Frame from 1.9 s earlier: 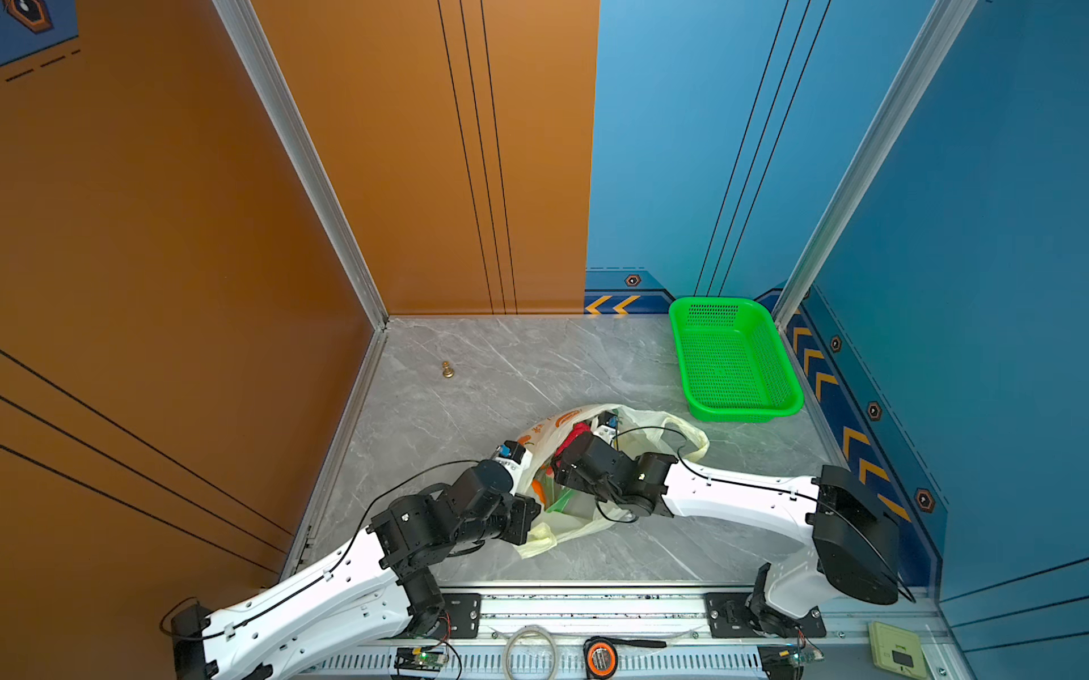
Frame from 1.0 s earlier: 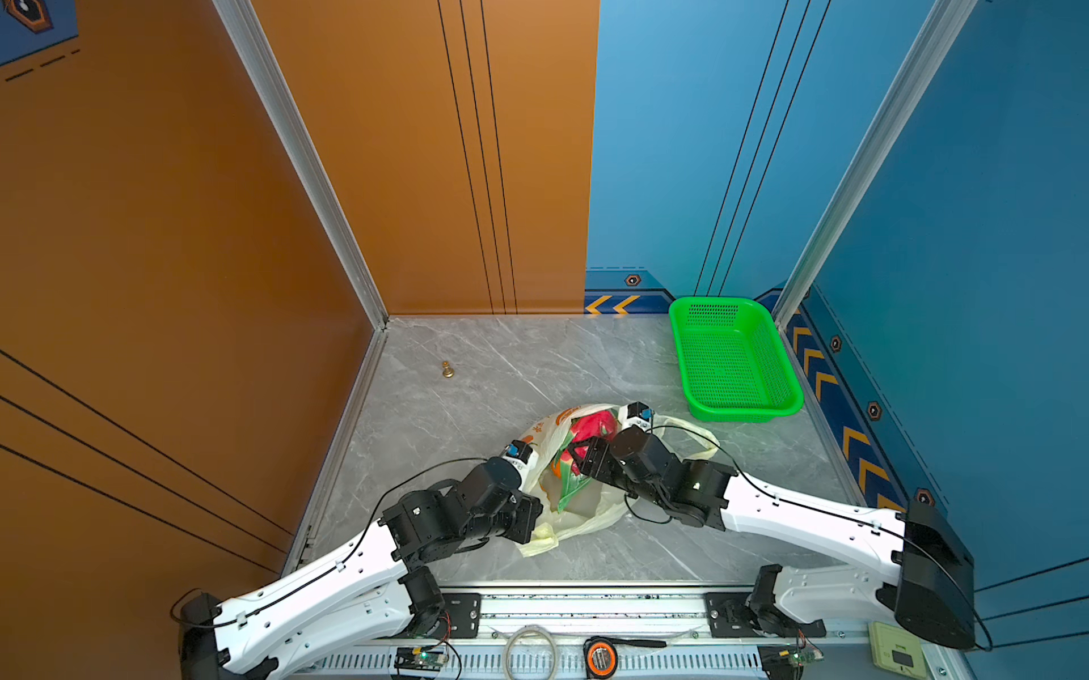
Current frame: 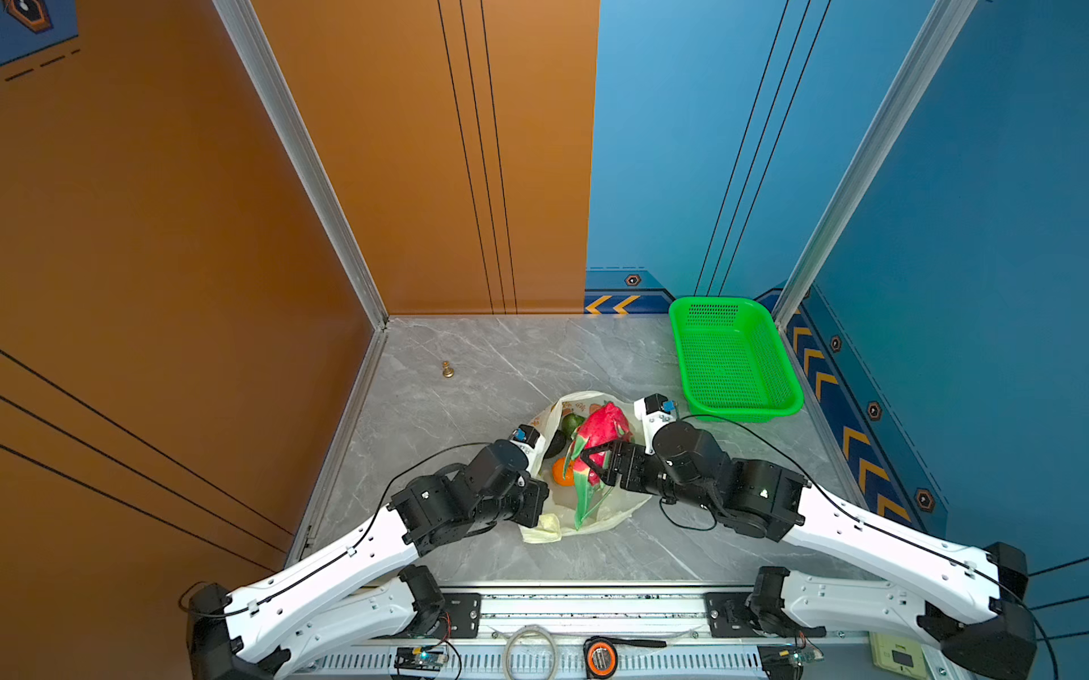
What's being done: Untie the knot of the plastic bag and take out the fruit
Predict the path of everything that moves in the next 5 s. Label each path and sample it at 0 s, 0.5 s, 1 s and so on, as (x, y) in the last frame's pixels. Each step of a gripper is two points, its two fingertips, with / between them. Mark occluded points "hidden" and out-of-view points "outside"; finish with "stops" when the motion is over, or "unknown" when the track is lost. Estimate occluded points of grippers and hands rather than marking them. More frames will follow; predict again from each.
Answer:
pink dragon fruit: (601, 435) (610, 370) (689, 322) (731, 322) (722, 347) (716, 370) stops
robot's right gripper: (587, 455)/(616, 461) (596, 389)/(623, 398) (687, 318)/(710, 338) (720, 319)/(747, 335) (712, 347)/(743, 355) (703, 366)/(733, 370) (702, 363)/(742, 369) (691, 335)/(737, 341) (591, 423)/(637, 413) (565, 492)/(607, 479) (564, 537)/(604, 521)

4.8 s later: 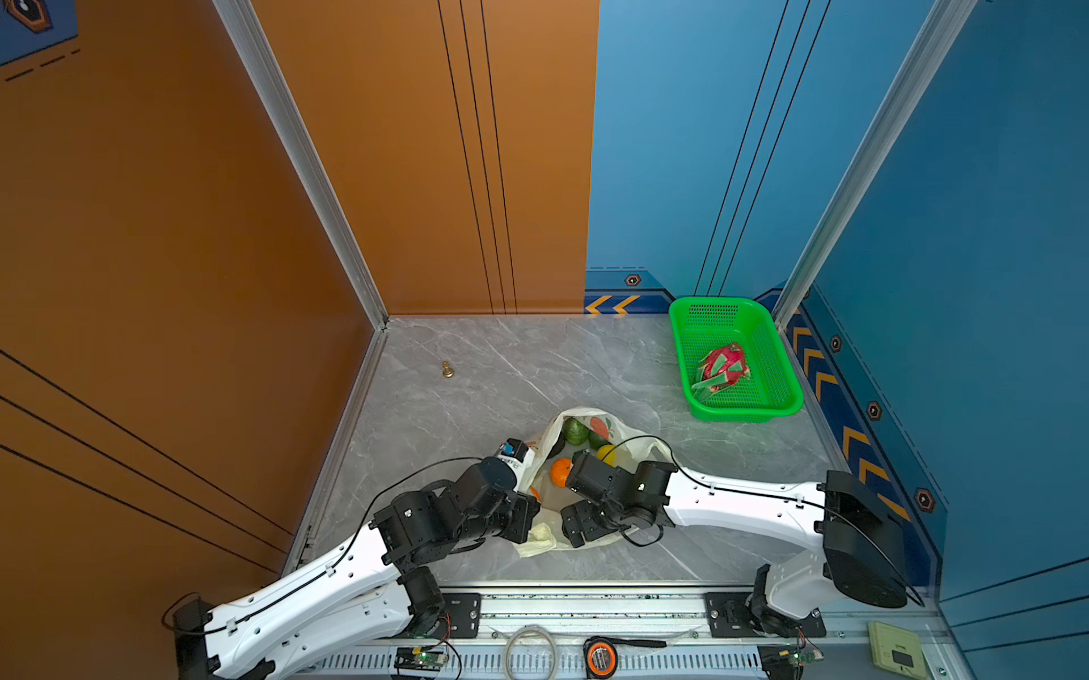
orange: (563, 473) (561, 475) (560, 476) hidden (558, 478) (561, 468) (585, 413) (655, 361) (725, 357) (749, 384) (748, 397)
robot's right gripper: (566, 531)/(606, 516) (551, 508)/(592, 496) (550, 484)/(588, 478) (548, 480)/(581, 476) (553, 475)/(575, 474) (552, 476)/(575, 474) (572, 420)/(596, 421) (648, 348)/(669, 356) (728, 350)/(748, 362) (748, 380)/(768, 392) (744, 383)/(774, 400)

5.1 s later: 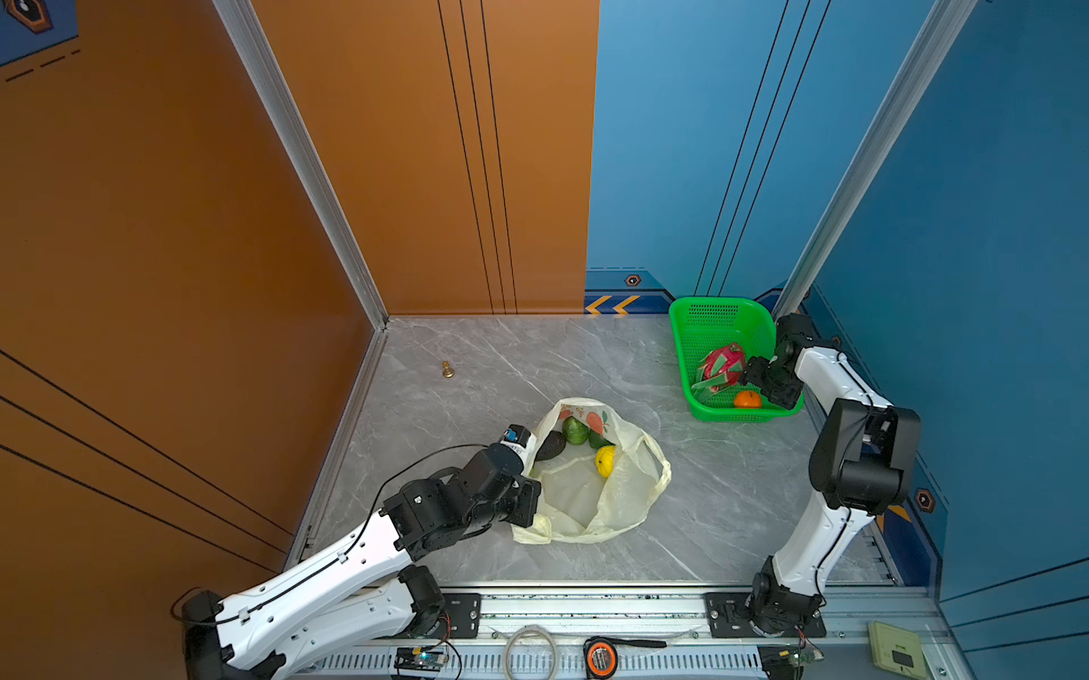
robot's right gripper: (743, 383)/(774, 400) (704, 363)/(738, 376) (616, 404)/(651, 407) (565, 474)/(599, 463) (565, 502)/(593, 489) (570, 468)/(598, 456) (598, 470)/(628, 457) (588, 464)/(619, 452) (588, 467)/(618, 454) (589, 468)/(609, 459) (571, 469)/(593, 461)

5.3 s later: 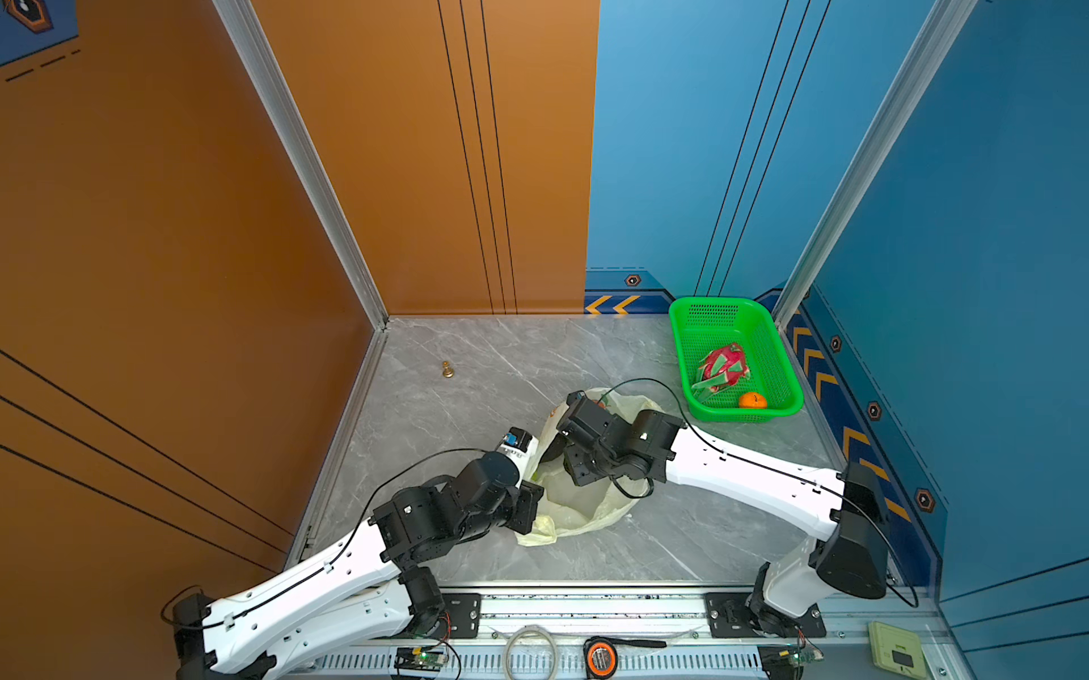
yellow fruit: hidden hidden (717, 349) (754, 362) (759, 379) stops
robot's right gripper: (569, 464)/(592, 456) (618, 381)/(642, 382) (709, 336)/(731, 344) (745, 356)/(765, 366) (746, 366)/(775, 378) (745, 365)/(786, 381) (697, 353)/(742, 364) (599, 391)/(646, 387) (564, 456)/(608, 444) (568, 477)/(602, 468) (564, 445)/(593, 445)

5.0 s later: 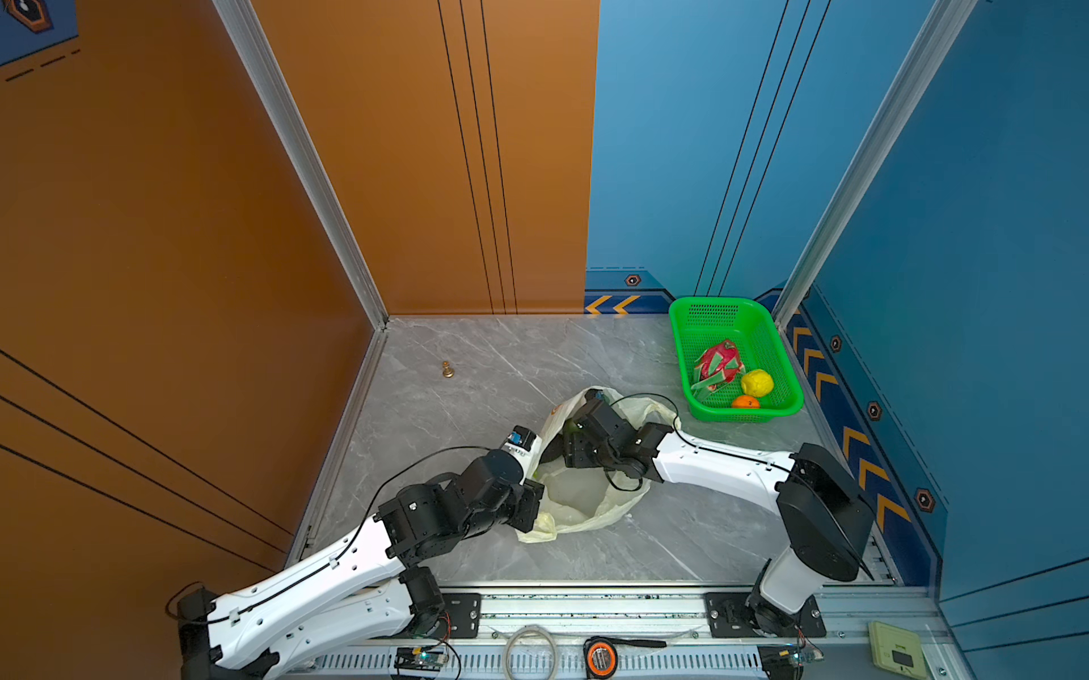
green avocado: (575, 432) hidden hidden hidden hidden hidden hidden hidden hidden (578, 459) (603, 418)
robot's right gripper: (563, 448)/(592, 448) (563, 438)/(592, 444) (556, 427)/(584, 436) (556, 428)/(582, 436) (564, 430)/(579, 434) (570, 443)/(586, 445) (551, 439)/(584, 445) (555, 436)/(583, 444) (560, 438)/(584, 445) (564, 454)/(590, 457) (582, 429)/(609, 430)

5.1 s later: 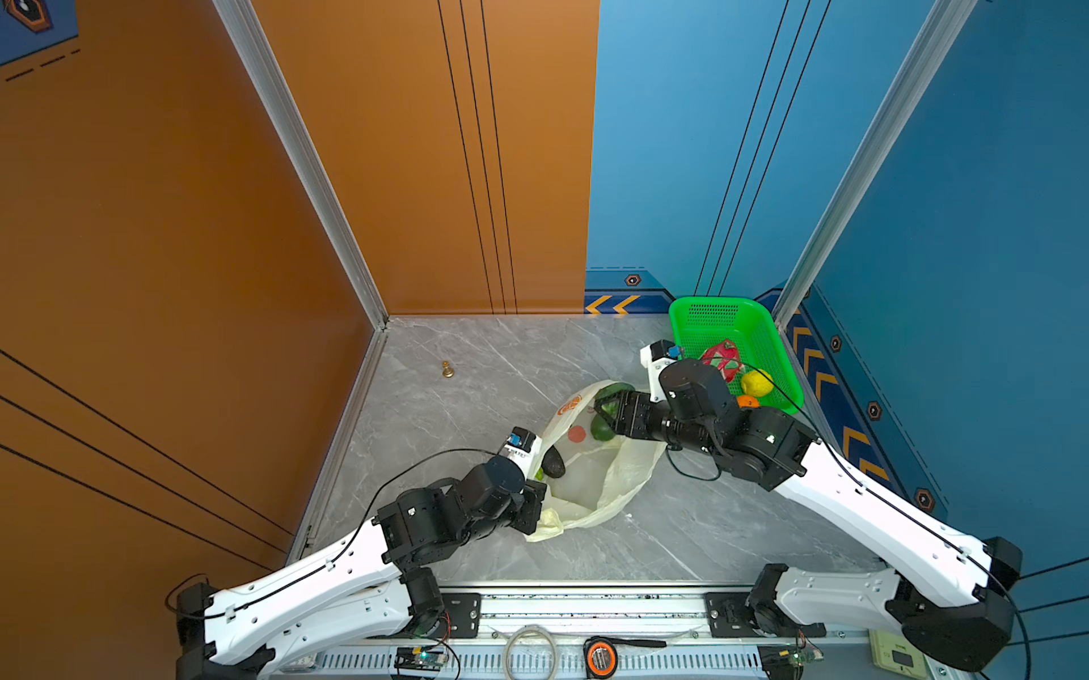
pale yellow plastic bag: (597, 456) (597, 456) (597, 456) (597, 456) (598, 456) (599, 456) (599, 456) (597, 459) (597, 459) (597, 460) (590, 479)
green avocado: (613, 403) (714, 350) (751, 348) (753, 346) hidden hidden (744, 343) stops
robot's right gripper: (599, 405)/(626, 409) (703, 345)/(725, 361) (736, 357)/(756, 375) (742, 347)/(766, 369) (741, 345)/(770, 369) (705, 335)/(738, 355) (614, 371)/(651, 376) (564, 437)/(601, 426) (557, 463)/(595, 445) (566, 500)/(598, 480) (574, 553)/(604, 528)

